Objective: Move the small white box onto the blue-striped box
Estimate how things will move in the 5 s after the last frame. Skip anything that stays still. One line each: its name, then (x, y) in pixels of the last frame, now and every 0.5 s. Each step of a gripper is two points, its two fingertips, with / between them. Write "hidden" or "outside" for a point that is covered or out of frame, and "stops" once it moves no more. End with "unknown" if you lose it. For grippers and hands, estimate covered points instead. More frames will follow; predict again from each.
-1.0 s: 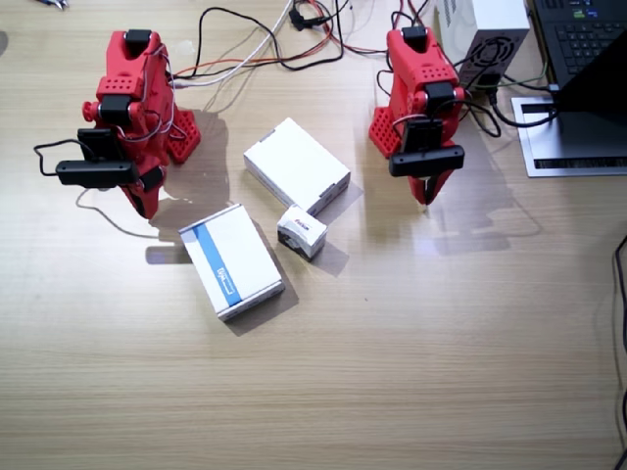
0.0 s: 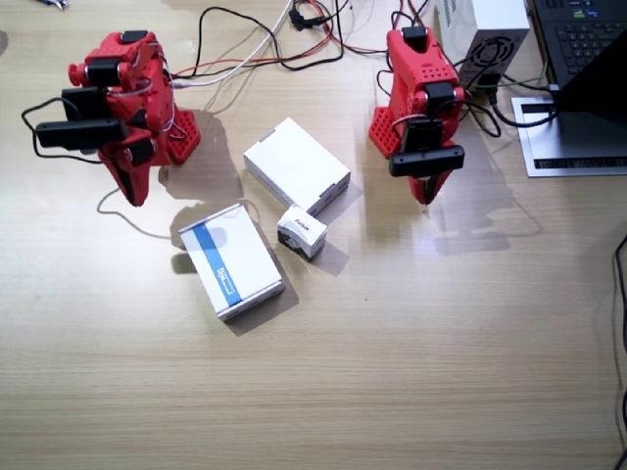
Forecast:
small white box: (302, 232) (302, 232) (302, 232) (302, 232) (302, 232) (298, 173) (305, 161) stops
robot's left gripper: (427, 206)/(427, 206) (429, 212)/(429, 212) (431, 214)/(431, 214) (431, 214)/(431, 214) (431, 215)/(431, 215) (431, 216)/(431, 216) (430, 212)/(430, 212) (434, 179)/(419, 182) (364, 174)/(332, 199) (329, 147)/(294, 172) (320, 151)/(301, 164)
robot's right gripper: (138, 207)/(139, 207) (186, 196)/(224, 184) (266, 225)/(301, 198) (296, 243)/(326, 216) (298, 244)/(311, 234) (304, 196)/(318, 184) (298, 170)/(321, 151) (271, 178)/(312, 160) (164, 221)/(206, 224) (152, 229)/(194, 237) (143, 232)/(184, 243)

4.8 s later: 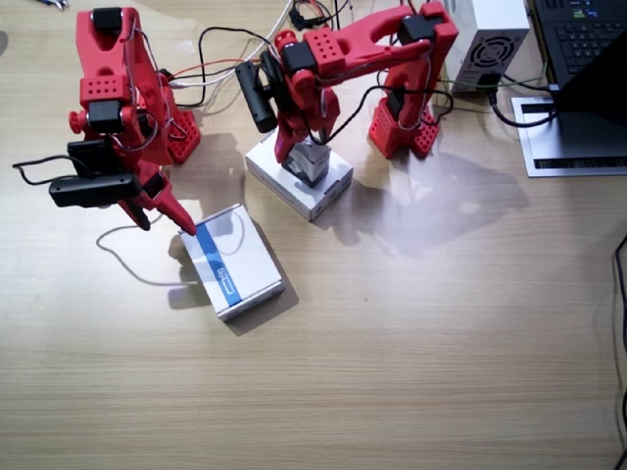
small white box: (307, 160) (296, 164) (265, 187) (242, 209) (236, 212) (245, 209) (253, 205) stops
blue-striped box: (232, 262) (232, 262) (232, 262) (216, 254) (223, 235) (236, 226) stops
robot's left gripper: (320, 145)/(285, 168) (313, 154)/(301, 161) (270, 192)/(257, 197) (252, 211)/(237, 215) (242, 210)/(224, 213) (265, 217)/(249, 222) (252, 177)/(213, 181) (425, 200)/(425, 200) (444, 200)/(444, 200) (429, 204)/(429, 204) (429, 204)/(429, 204)
robot's right gripper: (149, 231)/(190, 241) (144, 231)/(185, 242) (146, 230)/(186, 241) (151, 230)/(157, 231) (162, 214)/(162, 214) (131, 233)/(132, 233) (132, 232)/(132, 232) (139, 223)/(139, 224) (140, 220)/(141, 220) stops

